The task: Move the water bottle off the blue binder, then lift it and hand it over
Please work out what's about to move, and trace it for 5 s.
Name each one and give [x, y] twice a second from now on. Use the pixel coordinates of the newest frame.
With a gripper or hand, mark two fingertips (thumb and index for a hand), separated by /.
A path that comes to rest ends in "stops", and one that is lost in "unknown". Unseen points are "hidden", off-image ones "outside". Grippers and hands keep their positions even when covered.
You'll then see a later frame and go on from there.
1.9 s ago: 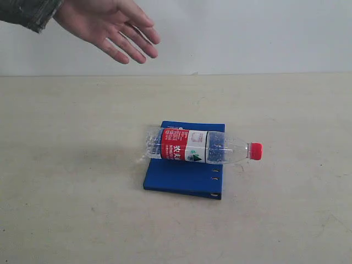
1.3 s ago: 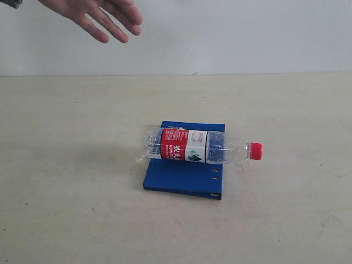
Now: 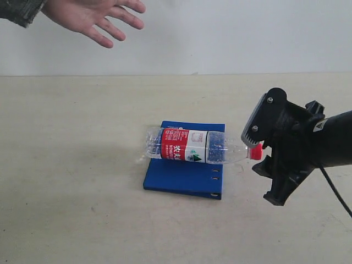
clear water bottle with red cap and label: [201, 147] [200, 149] [198, 151] [211, 131] [269, 114] [301, 108] [311, 98] [317, 87] [313, 97] [311, 93] [313, 91]
human hand: [121, 0]/[144, 10] [116, 0]/[138, 9] [111, 0]/[133, 8] [110, 0]/[132, 12] [111, 0]/[133, 15] [116, 0]/[137, 20] [120, 0]/[141, 26] [123, 0]/[144, 30] [124, 0]/[145, 34] [123, 0]/[144, 37] [120, 0]/[140, 32]
robot's right gripper: [256, 171]/[268, 147] [242, 160]/[251, 136] [243, 173]/[250, 150] [246, 167]/[253, 152] [308, 114]/[323, 103] [315, 91]/[333, 82] [321, 65]/[340, 57] [322, 64]/[341, 56] [315, 76]/[334, 70] [310, 71]/[343, 61] outside

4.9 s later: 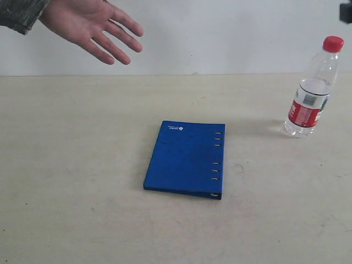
human hand: [121, 0]/[141, 33] [117, 0]/[136, 26] [114, 0]/[134, 28] [114, 0]/[134, 25] [113, 0]/[134, 22] [115, 0]/[135, 12] [116, 0]/[137, 8] [114, 0]/[135, 9] [112, 0]/[133, 9] [113, 0]/[134, 12] [111, 0]/[131, 13]
robot's left gripper: outside outside outside outside outside [84, 125]/[87, 125] [116, 141]/[136, 137] [137, 143]/[155, 136] [143, 138]/[160, 130] [148, 156]/[165, 148] [149, 156]/[165, 148]
robot's right gripper: outside [265, 178]/[290, 156] [228, 172]/[258, 168] [239, 149]/[270, 147] [235, 177]/[264, 176] [237, 169]/[267, 170] [224, 155]/[251, 158] [217, 132]/[237, 138] [225, 134]/[246, 143] [216, 162]/[235, 171] [199, 160]/[209, 168]

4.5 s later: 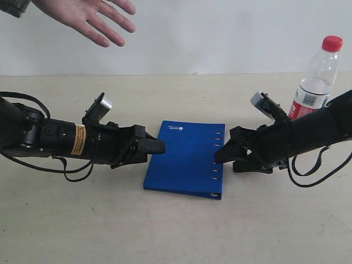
blue ring binder: [187, 160] [183, 160] [179, 161] [175, 163] [174, 169] [173, 176] [171, 179] [172, 181] [170, 178] [173, 168] [192, 171]
human hand: [113, 0]/[134, 12] [111, 0]/[131, 13] [108, 0]/[128, 15] [106, 0]/[125, 16] [105, 0]/[124, 18] [104, 0]/[124, 20] [104, 0]/[123, 22] [103, 0]/[122, 22] [105, 0]/[125, 17] [106, 0]/[126, 16] [109, 0]/[130, 18]
robot's left gripper: [148, 156]/[165, 148] [149, 156]/[165, 148] [142, 158]/[160, 151] [134, 147]/[154, 144] [165, 155]/[177, 147] [180, 159]/[182, 156] [174, 158]/[180, 151] [176, 162]/[177, 161] [178, 158]/[179, 157] [149, 132]/[152, 128] [102, 110]/[105, 109]
robot's right gripper: [216, 162]/[235, 171] [199, 160]/[209, 168] [200, 158]/[212, 167] [203, 154]/[216, 163] [209, 150]/[223, 161] [204, 156]/[215, 165] [203, 172]/[204, 173] [198, 165]/[207, 172] [185, 167]/[194, 171] [175, 167]/[180, 168] [196, 167]/[201, 165]

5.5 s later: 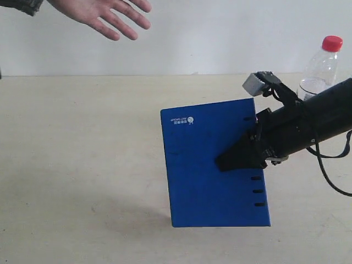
blue ring binder: [215, 165] [164, 130] [153, 89] [142, 57] [134, 56] [125, 55] [119, 55] [118, 56] [115, 53] [114, 53] [112, 56]
human hand: [127, 0]/[150, 9] [133, 0]/[155, 18] [132, 19]/[147, 15] [130, 34]/[139, 14] [127, 33]/[135, 13] [124, 32]/[130, 12] [122, 31]/[127, 11] [120, 33]/[125, 13] [118, 29]/[123, 9] [116, 30]/[121, 9] [114, 33]/[120, 12]
robot's right gripper: [217, 166]/[226, 160] [169, 131]/[175, 124] [153, 62]/[160, 56] [147, 63]/[163, 52] outside outside outside outside outside outside outside

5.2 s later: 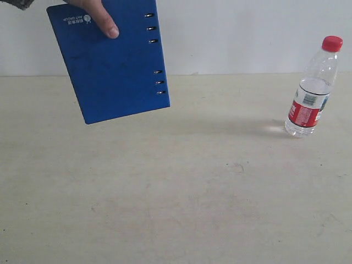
blue ring binder: [111, 57] [111, 57] [112, 59] [113, 61] [113, 63] [113, 62] [114, 63] [114, 64] [115, 65] [117, 65] [118, 66]
human hand: [113, 34]/[119, 13] [113, 35]/[119, 14] [114, 36]/[120, 15] [115, 37]/[121, 16] [115, 40]/[121, 19] [116, 38]/[122, 17] [117, 40]/[123, 18] [117, 41]/[124, 19] [118, 42]/[125, 20] [120, 41]/[127, 20] [122, 42]/[128, 20]

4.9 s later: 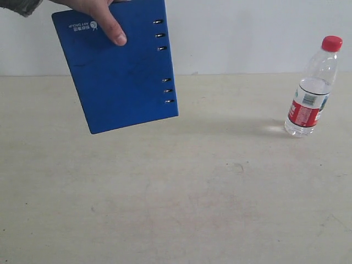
blue ring binder: [118, 65] [119, 69] [113, 63] [90, 50] [56, 28] [43, 8] [58, 10] [45, 18] [60, 20] [76, 20] [77, 20]
human hand: [122, 41]/[128, 20] [122, 45]/[129, 23] [116, 39]/[122, 18] [89, 24]/[95, 9] [54, 7]/[62, 0] outside outside outside outside outside outside

